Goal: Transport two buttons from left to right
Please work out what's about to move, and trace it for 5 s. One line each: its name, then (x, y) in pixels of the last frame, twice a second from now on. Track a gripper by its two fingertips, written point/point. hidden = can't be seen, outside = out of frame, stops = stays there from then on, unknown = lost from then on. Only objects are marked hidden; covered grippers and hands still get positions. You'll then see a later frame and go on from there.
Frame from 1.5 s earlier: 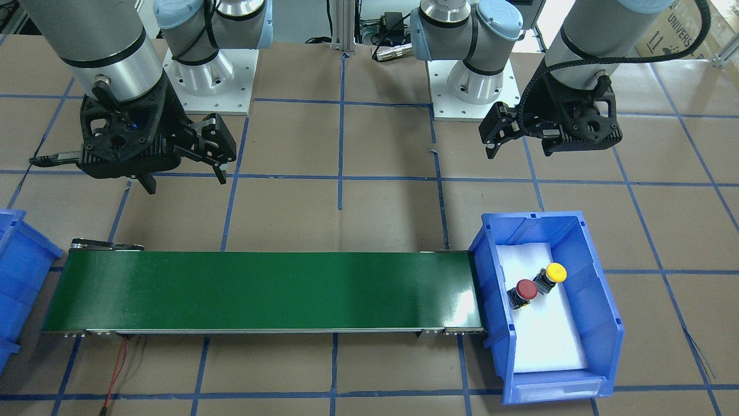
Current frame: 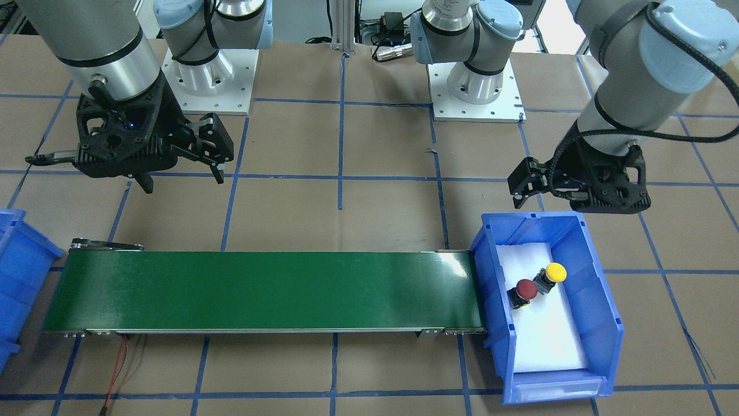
yellow push button: (551, 277) (551, 277) (551, 277) (551, 277) (551, 277) (551, 277) (551, 277) (553, 275) (554, 269) (539, 263) (501, 268)
robot's left gripper: (582, 226)/(530, 219) (586, 258)/(538, 234) (581, 278)/(543, 243) (578, 293)/(539, 261) (568, 293)/(528, 264) (565, 292)/(529, 267) (555, 288)/(534, 273) (558, 284)/(544, 275) (570, 272)/(554, 263) (549, 262)/(530, 256) (489, 263)/(471, 259)
robot's right gripper: (219, 179)/(155, 187) (219, 179)/(155, 187) (220, 180)/(156, 188) (221, 182)/(157, 191) (218, 184)/(153, 192) (216, 185)/(151, 193) (213, 183)/(147, 191) (215, 186)/(150, 194) (209, 185)/(143, 193) (198, 179)/(130, 186) (193, 160)/(125, 166)

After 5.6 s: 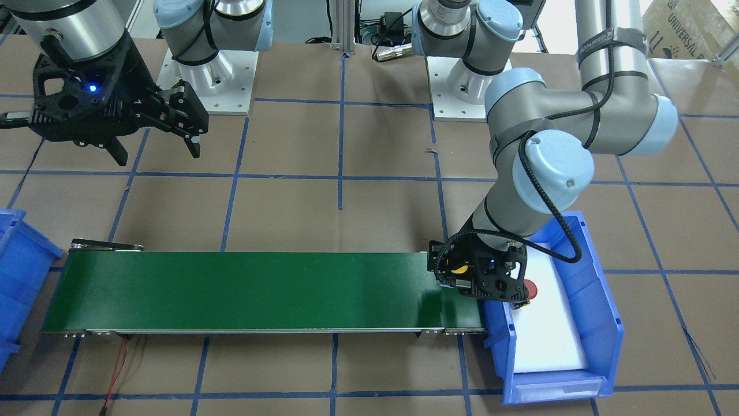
yellow push button: (456, 275) (446, 282) (436, 289) (428, 287) (421, 286) (414, 284) (407, 284) (399, 284) (392, 284) (385, 284) (379, 284)
robot's left gripper: (453, 287)/(436, 286) (448, 290)/(430, 290) (454, 288)/(421, 287) (491, 288)/(441, 288) (570, 285)/(519, 284) (584, 281)/(536, 274) (571, 275)/(529, 280) (552, 282)/(518, 299) (544, 283)/(512, 299) (533, 284)/(514, 294) (530, 287)/(517, 294)
robot's right gripper: (198, 152)/(131, 159) (196, 152)/(129, 159) (191, 154)/(125, 160) (176, 153)/(108, 163) (126, 141)/(60, 164) (91, 141)/(27, 172) (104, 158)/(49, 188) (99, 211)/(54, 251) (89, 248)/(62, 296) (94, 255)/(64, 300) (120, 259)/(95, 305)

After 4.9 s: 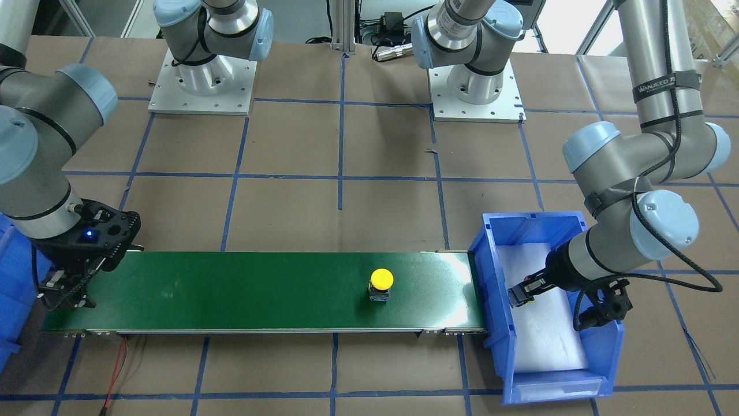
yellow push button: (380, 284) (373, 284) (366, 284) (360, 284) (353, 284) (347, 284) (339, 284) (330, 284) (324, 284) (317, 284) (311, 284)
red push button: (523, 294) (521, 281) (520, 268) (511, 261) (483, 271) (456, 280) (439, 287) (431, 291) (424, 291) (418, 291) (411, 291)
robot's left gripper: (528, 287)/(515, 294) (548, 278)/(532, 282) (549, 260)/(531, 259) (511, 255)/(492, 245) (482, 271)/(469, 255) (446, 295)/(440, 277) (442, 303)/(437, 284) (450, 313)/(435, 268) (482, 288)/(452, 247) (569, 210)/(516, 190) (567, 157)/(513, 154)
robot's right gripper: (118, 258)/(91, 304) (125, 256)/(109, 302) stops

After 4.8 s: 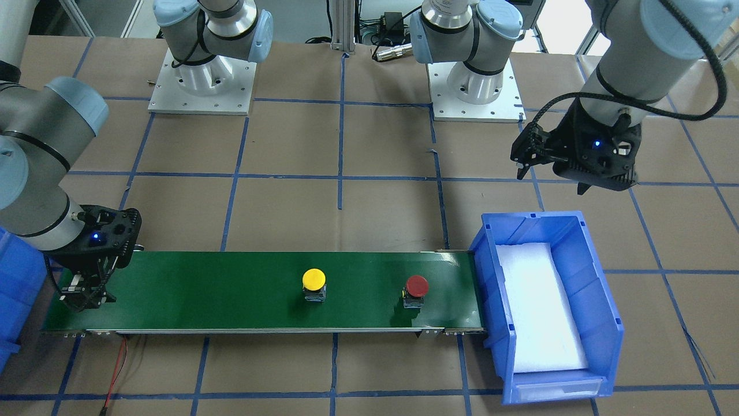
yellow push button: (314, 284) (307, 284) (300, 284) (293, 284) (287, 284) (280, 284) (271, 284) (264, 284) (257, 284) (251, 284) (243, 284)
red push button: (415, 291) (408, 291) (401, 291) (394, 291) (388, 291) (380, 291) (372, 291) (365, 291) (359, 291) (352, 291) (345, 291)
robot's left gripper: (574, 175)/(519, 167) (572, 154)/(517, 153) (580, 163)/(525, 162) (578, 163)/(522, 161) (574, 126)/(518, 127) (565, 127)/(510, 130) (560, 140)/(504, 139) (571, 137)/(513, 136) (570, 147)/(514, 146) (570, 150)/(512, 150) (570, 163)/(513, 163)

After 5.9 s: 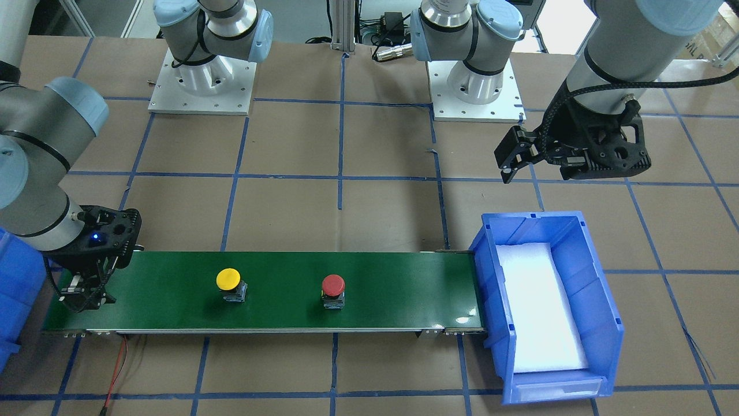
yellow push button: (231, 284) (225, 284) (219, 284) (211, 284) (202, 284) (194, 284) (186, 284) (180, 284) (174, 285) (165, 285) (157, 285)
red push button: (333, 291) (327, 291) (321, 291) (314, 291) (304, 291) (296, 291) (288, 291) (284, 291) (277, 291) (268, 291) (260, 291)
robot's left gripper: (560, 175)/(506, 178) (556, 164)/(501, 165) (556, 153)/(501, 153) (561, 154)/(505, 154) (563, 149)/(506, 149) (562, 149)/(506, 149) (562, 144)/(506, 144) stops
robot's right gripper: (125, 253)/(110, 299) (125, 253)/(111, 299) (125, 253)/(111, 299) (125, 253)/(110, 299) (140, 253)/(125, 299) (162, 257)/(150, 304) (164, 259)/(152, 305) (164, 260)/(152, 306) (156, 260)/(143, 306) stops

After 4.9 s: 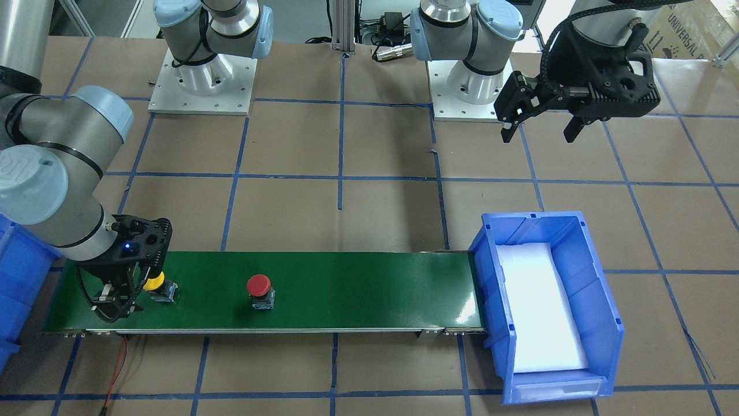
yellow push button: (158, 285) (152, 285) (102, 287) (47, 289) (2, 291) hidden hidden hidden hidden hidden hidden
red push button: (261, 291) (255, 291) (247, 291) (239, 291) (231, 291) (224, 291) (217, 291) (210, 291) (201, 291) (192, 291) (187, 291)
robot's right gripper: (152, 260)/(139, 306) (152, 261)/(139, 306) (149, 276)/(143, 295) (107, 283)/(100, 303) outside outside outside outside outside outside (33, 270)/(15, 322)

